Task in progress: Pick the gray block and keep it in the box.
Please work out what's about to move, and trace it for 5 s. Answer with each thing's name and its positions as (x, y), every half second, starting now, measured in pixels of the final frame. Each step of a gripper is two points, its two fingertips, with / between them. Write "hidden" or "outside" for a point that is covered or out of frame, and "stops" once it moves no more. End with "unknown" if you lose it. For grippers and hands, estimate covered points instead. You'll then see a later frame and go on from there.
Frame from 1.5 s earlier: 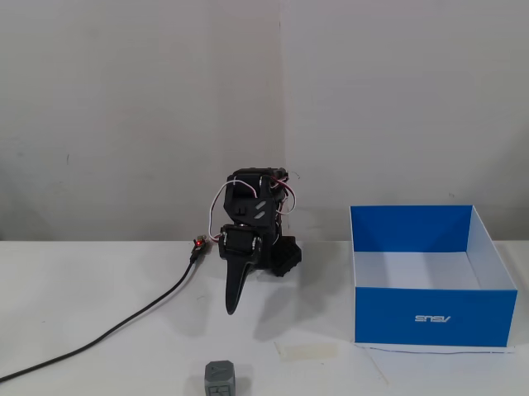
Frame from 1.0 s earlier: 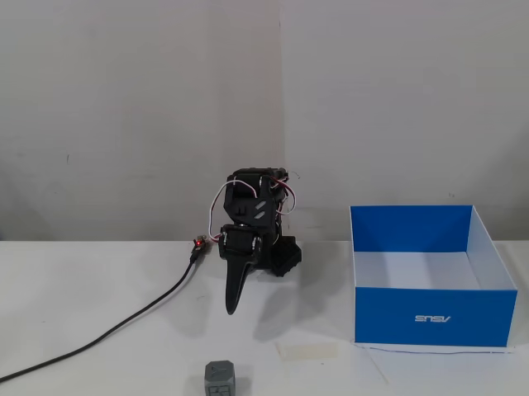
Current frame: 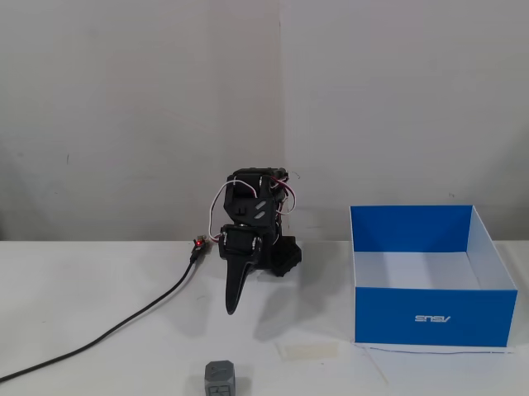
gray block: (220, 380) (220, 380) (220, 380) (220, 380) (220, 380) (220, 380) (220, 380) (220, 380) (220, 376) (219, 371) (240, 345)
gripper: (236, 317)/(236, 317) (238, 317)/(238, 317) (240, 314)/(240, 314) (231, 307)/(231, 307) (224, 307)/(224, 307) (220, 323)/(220, 323) (230, 344)/(229, 357) (229, 362)/(227, 384) (227, 371)/(225, 393) (223, 373)/(221, 387) (236, 353)/(236, 365)

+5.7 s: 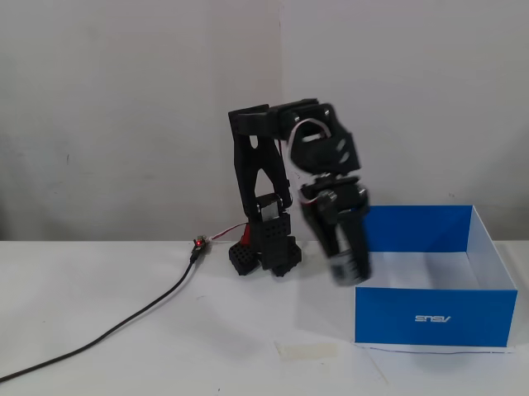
gray block: (348, 267) (407, 236) (425, 219) hidden hidden hidden hidden hidden hidden hidden hidden
gripper: (348, 280)/(361, 282) (404, 246)/(423, 243) (418, 229)/(440, 224) (402, 241)/(423, 239) (337, 268)/(340, 269) (248, 302)/(248, 302) (231, 327)/(231, 327) (233, 327)/(233, 327) (239, 314)/(239, 314) stops

